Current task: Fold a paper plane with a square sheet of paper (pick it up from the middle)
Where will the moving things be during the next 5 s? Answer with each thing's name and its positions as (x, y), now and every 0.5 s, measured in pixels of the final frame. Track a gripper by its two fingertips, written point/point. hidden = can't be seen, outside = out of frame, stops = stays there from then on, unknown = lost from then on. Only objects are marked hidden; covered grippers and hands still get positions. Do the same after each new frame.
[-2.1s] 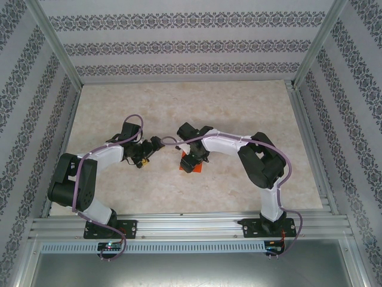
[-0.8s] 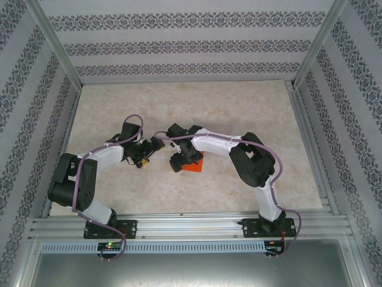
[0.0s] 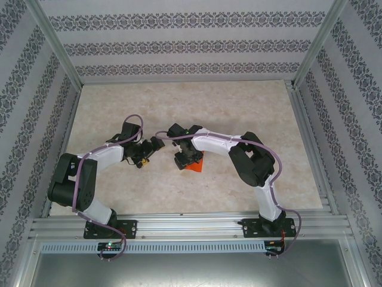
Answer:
robot's left gripper: (149, 160)/(163, 148) (150, 160)/(163, 148) (159, 157)/(167, 150) (179, 159)/(184, 155) (176, 156)/(180, 153) (176, 158)/(181, 155) (176, 159)/(182, 155) (175, 159)/(181, 155) (177, 158)/(184, 154) (183, 163)/(190, 159) (186, 167)/(194, 163)
robot's right gripper: (184, 166)/(193, 161) (185, 163)/(194, 161) (188, 161)/(196, 160) (189, 161)/(197, 161) (189, 160)/(197, 160) (189, 159)/(197, 160) (189, 159)/(197, 160) (192, 156)/(202, 155) (196, 134)/(203, 134) (201, 139)/(208, 139) (202, 139)/(209, 140)

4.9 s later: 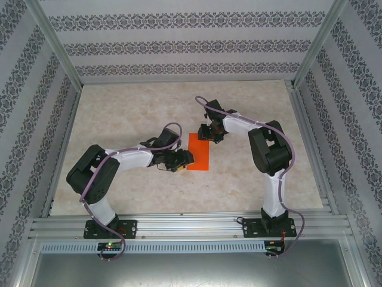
orange folded paper: (198, 152) (198, 152) (197, 153) (194, 155) stops
robot's left gripper: (185, 167)/(193, 163) (187, 169)/(194, 165) (192, 164)/(198, 161) (189, 167)/(190, 167) (183, 168)/(184, 168) (183, 168)/(187, 166) (189, 163)/(193, 161) (189, 163)/(196, 160) (192, 161)/(198, 158) stops
robot's right gripper: (202, 139)/(209, 139) (202, 138)/(209, 139) (202, 138)/(209, 139) (196, 144)/(202, 145) (188, 155)/(194, 156) (188, 152)/(193, 153) (189, 151)/(194, 152) (194, 145)/(199, 148) (195, 148)/(200, 151) (196, 152)/(200, 154) (197, 153)/(201, 155)

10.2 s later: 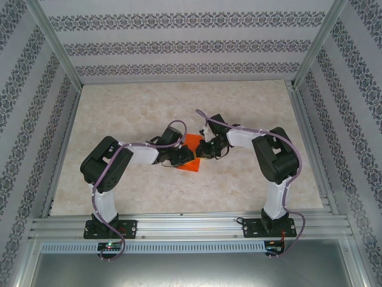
robot's left gripper: (192, 160)/(194, 159) (192, 156)/(194, 155) (189, 155)/(191, 154) (174, 145)/(175, 144) (189, 154)/(189, 154) stops
robot's right gripper: (197, 157)/(198, 157) (198, 157)/(199, 157) (199, 157)/(200, 157) (199, 157)/(200, 157) (199, 157)/(199, 157) (196, 154)/(197, 154) (191, 166)/(191, 166) (191, 163)/(191, 163) (192, 164)/(192, 164) (199, 171)/(199, 171) (192, 159)/(192, 159)

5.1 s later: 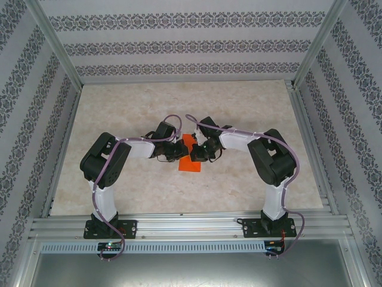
orange folded paper: (191, 152) (191, 152) (192, 152) (192, 152) (192, 152) (192, 152) (192, 151) (179, 138) (163, 128) (157, 138) (162, 143)
robot's left gripper: (188, 155)/(188, 155) (188, 155)/(188, 155) (188, 153)/(191, 152) (182, 150)/(191, 146) (182, 157)/(189, 152) (186, 158)/(191, 154) (191, 154)/(192, 154) (185, 146)/(186, 146) (153, 125)/(154, 125) (157, 144)/(157, 144) (170, 151)/(175, 153)
robot's right gripper: (192, 161)/(192, 161) (198, 169)/(198, 169) (202, 157)/(205, 157) (197, 149)/(202, 151) (197, 149)/(198, 150) (200, 150)/(200, 150) (200, 150)/(201, 150) (206, 132)/(219, 136) (213, 128)/(231, 133) (217, 128)/(234, 135) (219, 131)/(235, 138)

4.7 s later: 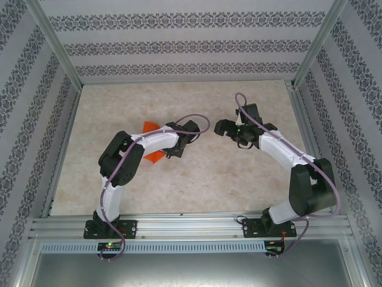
orange folded paper: (155, 142) (167, 144) (169, 145) (169, 145) (179, 148) (185, 148) stops
robot's left gripper: (167, 150)/(167, 150) (176, 150)/(187, 152) (163, 137)/(181, 135) (132, 148)/(151, 139) (137, 150)/(154, 140) (158, 145)/(169, 139) (176, 149)/(181, 146) (177, 150)/(182, 147) (180, 149)/(184, 147) (180, 150)/(183, 148) (183, 144)/(186, 143)
robot's right gripper: (218, 130)/(234, 136) (220, 132)/(236, 139) (200, 133)/(211, 136) (160, 148)/(165, 148) (169, 158)/(174, 158) (186, 150)/(193, 151) (196, 152)/(204, 156) (193, 158)/(199, 161) (196, 162)/(197, 162) (191, 157)/(191, 158) (186, 153)/(186, 153)

